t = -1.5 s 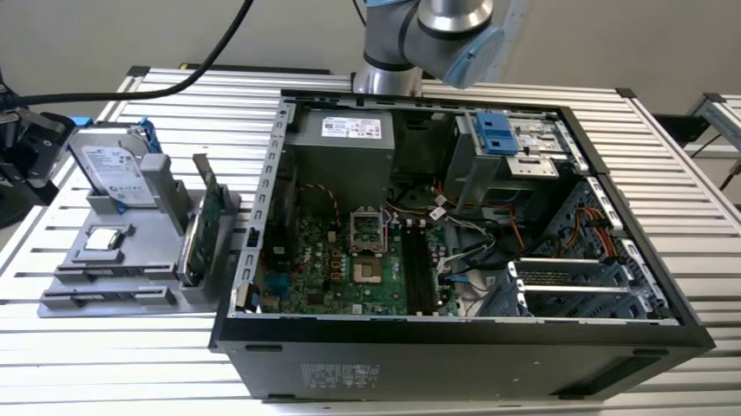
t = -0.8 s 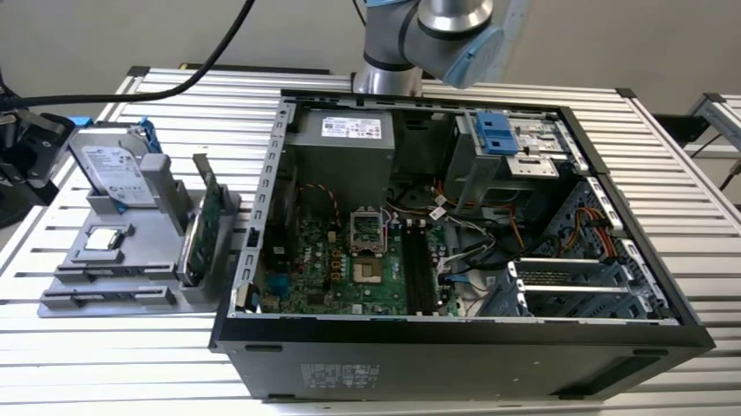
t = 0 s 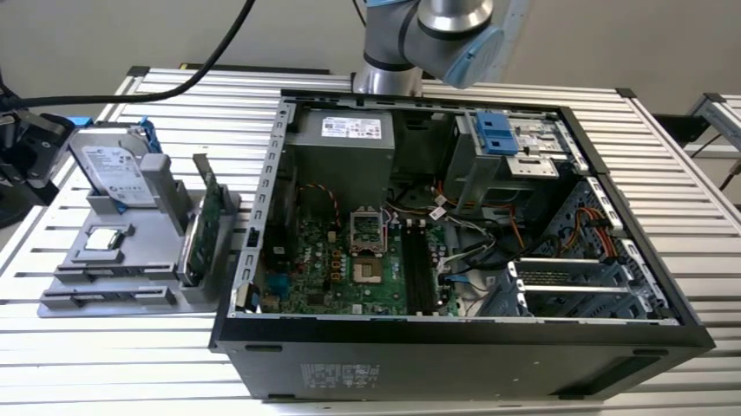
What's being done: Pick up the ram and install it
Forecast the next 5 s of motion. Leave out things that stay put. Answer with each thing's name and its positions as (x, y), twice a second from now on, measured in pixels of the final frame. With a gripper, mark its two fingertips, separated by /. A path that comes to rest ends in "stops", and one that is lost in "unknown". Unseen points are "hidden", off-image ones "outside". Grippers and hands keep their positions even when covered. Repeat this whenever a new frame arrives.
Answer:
gripper: (45, 202)/(45, 202) (45, 203)/(45, 203) (46, 204)/(46, 204) (48, 205)/(48, 205) (49, 206)/(49, 206) (51, 207)/(51, 207) (52, 208)/(52, 208) (53, 209)/(53, 209) stops

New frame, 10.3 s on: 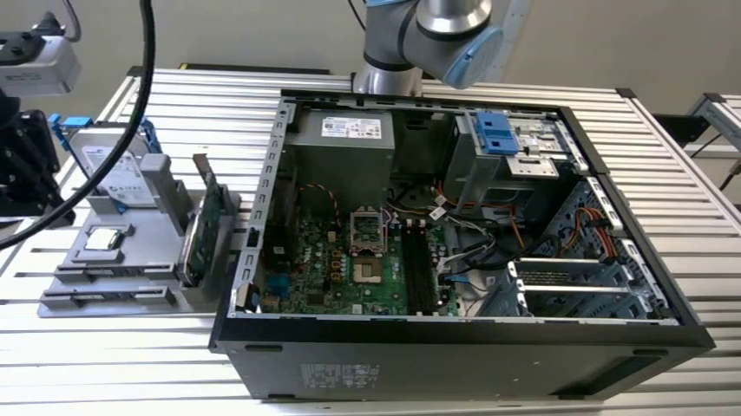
gripper: (62, 226)/(62, 226) (63, 227)/(63, 227) (64, 229)/(64, 229) (64, 230)/(64, 230) (65, 231)/(65, 231) (65, 231)/(65, 231) (65, 231)/(65, 231) (65, 231)/(65, 231) (65, 231)/(65, 231) (65, 231)/(65, 231) (29, 261)/(81, 191)

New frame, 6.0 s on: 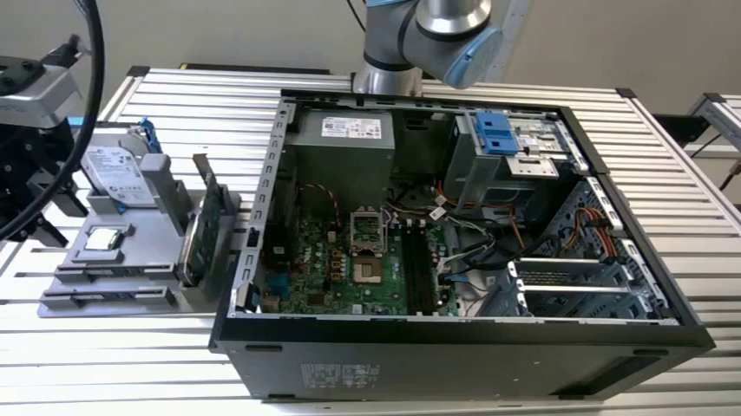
gripper: (33, 263)/(81, 193) (35, 265)/(81, 195) (38, 267)/(80, 197) (40, 269)/(80, 199) (41, 272)/(80, 201) (41, 275)/(80, 204) (41, 278)/(79, 207) (41, 282)/(79, 210) (42, 285)/(79, 213) stops

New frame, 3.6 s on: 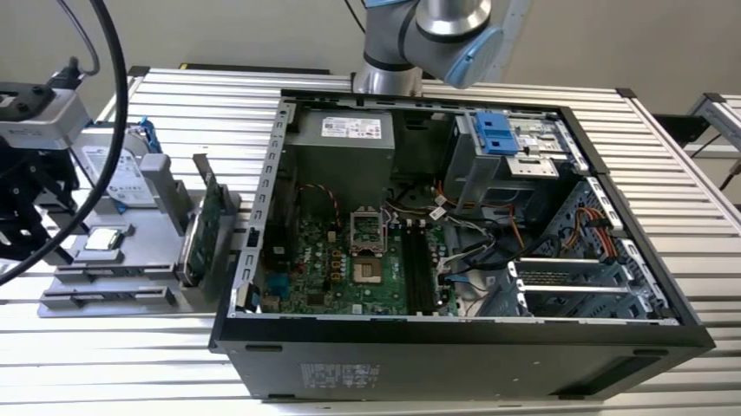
gripper: (41, 282)/(79, 211) (42, 285)/(79, 214) (42, 288)/(79, 216) (44, 290)/(80, 218) (45, 292)/(81, 220) (47, 293)/(83, 222) (49, 295)/(84, 223) (51, 296)/(85, 225) stops

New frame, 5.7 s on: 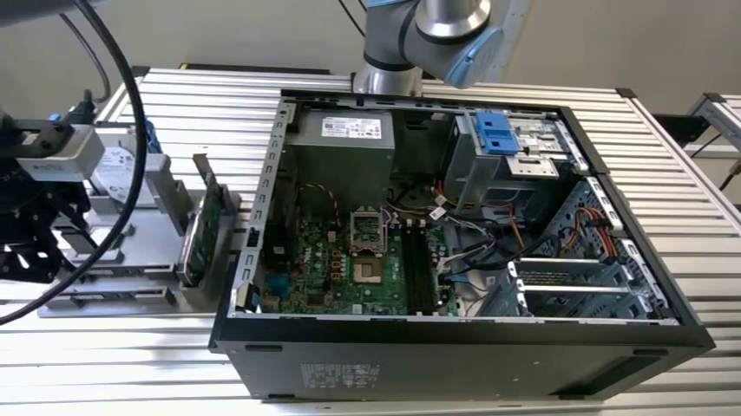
gripper: (57, 301)/(90, 231) (58, 302)/(91, 232) (60, 303)/(92, 233) (61, 304)/(93, 234) (62, 305)/(94, 235) (64, 306)/(95, 236) (65, 307)/(96, 237) (66, 307)/(97, 238) stops

